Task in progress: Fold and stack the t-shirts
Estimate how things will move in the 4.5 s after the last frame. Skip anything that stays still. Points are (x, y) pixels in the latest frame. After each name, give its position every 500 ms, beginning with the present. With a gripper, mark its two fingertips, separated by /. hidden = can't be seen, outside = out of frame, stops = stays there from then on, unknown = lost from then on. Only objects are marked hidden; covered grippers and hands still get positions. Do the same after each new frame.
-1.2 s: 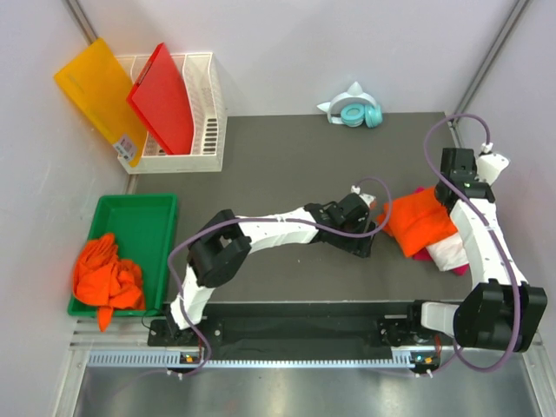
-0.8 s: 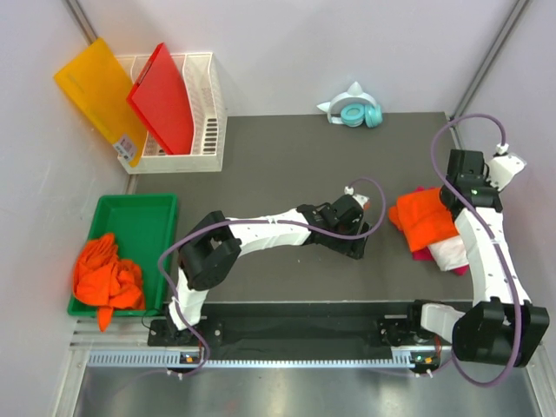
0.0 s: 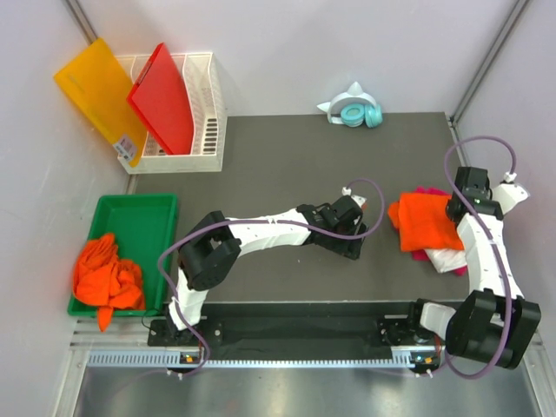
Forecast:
folded orange t-shirt: (437, 222) (441, 226) (442, 228) (442, 228) (442, 228) (443, 228) (444, 229) (449, 232) (464, 242) (468, 243)
folded white t-shirt: (450, 241) (451, 242) (451, 242) (451, 242) (451, 242) (451, 243) (451, 243) (455, 245) (468, 252) (472, 255)
folded magenta t-shirt: (441, 230) (441, 230) (441, 230) (441, 230) (441, 230) (442, 230) (442, 231) (446, 232) (456, 239) (460, 241)
robot's left gripper: (338, 249)/(358, 257) (336, 250)/(356, 258) (335, 250)/(355, 258) (335, 249)/(356, 258) (324, 248)/(344, 256) (311, 247)/(333, 253) (311, 247)/(332, 253) (312, 244)/(333, 251) (311, 245)/(332, 252) (303, 242)/(325, 249)
robot's right gripper: (477, 229)/(477, 230) (483, 240)/(484, 241) (483, 243)/(487, 248) (484, 200)/(503, 229) (407, 184)/(412, 187) (384, 190)/(387, 192) (375, 212)/(378, 214) (392, 222)/(396, 225) (413, 232)/(416, 235) (363, 194)/(380, 199)

